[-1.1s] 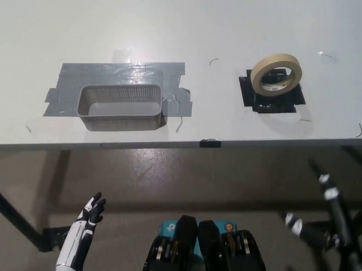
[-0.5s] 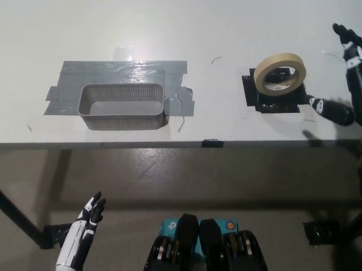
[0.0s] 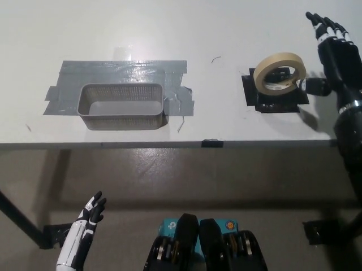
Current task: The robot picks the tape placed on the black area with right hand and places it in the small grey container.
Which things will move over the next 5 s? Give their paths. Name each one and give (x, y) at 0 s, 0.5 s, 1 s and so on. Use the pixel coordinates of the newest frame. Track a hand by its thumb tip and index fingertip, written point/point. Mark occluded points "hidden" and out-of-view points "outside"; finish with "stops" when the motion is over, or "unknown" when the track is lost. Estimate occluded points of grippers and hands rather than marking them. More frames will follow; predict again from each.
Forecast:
beige masking tape roll: (279, 74) (279, 74) (279, 74) (279, 74) (279, 73) (277, 64) (237, 41) (166, 42) (132, 75) (132, 88) (136, 90)
left robot hand: (103, 207)/(101, 192) (103, 207)/(101, 192) (103, 206)/(101, 191) (103, 204)/(102, 190) (103, 203)/(102, 189) (103, 203)/(102, 188) (103, 202)/(101, 188) (106, 201)/(104, 187) (113, 202)/(112, 185) (119, 205)/(118, 185) (122, 206)/(121, 186)
right robot hand: (294, 84)/(307, 14) (282, 81)/(290, 14) (277, 79)/(281, 16) (276, 77)/(279, 16) (278, 73)/(279, 24) (271, 58)/(267, 31) (238, 28)/(227, 3) (165, 29)/(156, 15) (127, 63)/(117, 47) (128, 75)/(118, 61) (133, 78)/(122, 50)

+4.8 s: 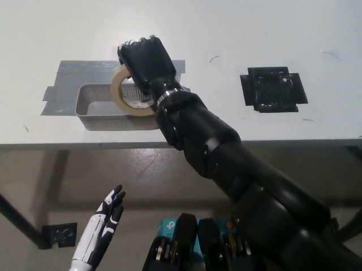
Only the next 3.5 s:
beige masking tape roll: (136, 89) (137, 90) (135, 97) (135, 101) stops
left robot hand: (121, 206)/(120, 186) (124, 207)/(122, 185) (125, 202)/(124, 180) (130, 203)/(125, 181) (134, 206)/(125, 183) (126, 208)/(119, 188) (117, 222)/(115, 207) (108, 228)/(109, 210)
right robot hand: (132, 77)/(122, 63) (135, 81)/(121, 30) (136, 96)/(121, 43) (156, 109)/(136, 69) (200, 107)/(174, 50) (232, 155)/(221, 77) (248, 239)/(262, 169) (248, 251)/(272, 191)

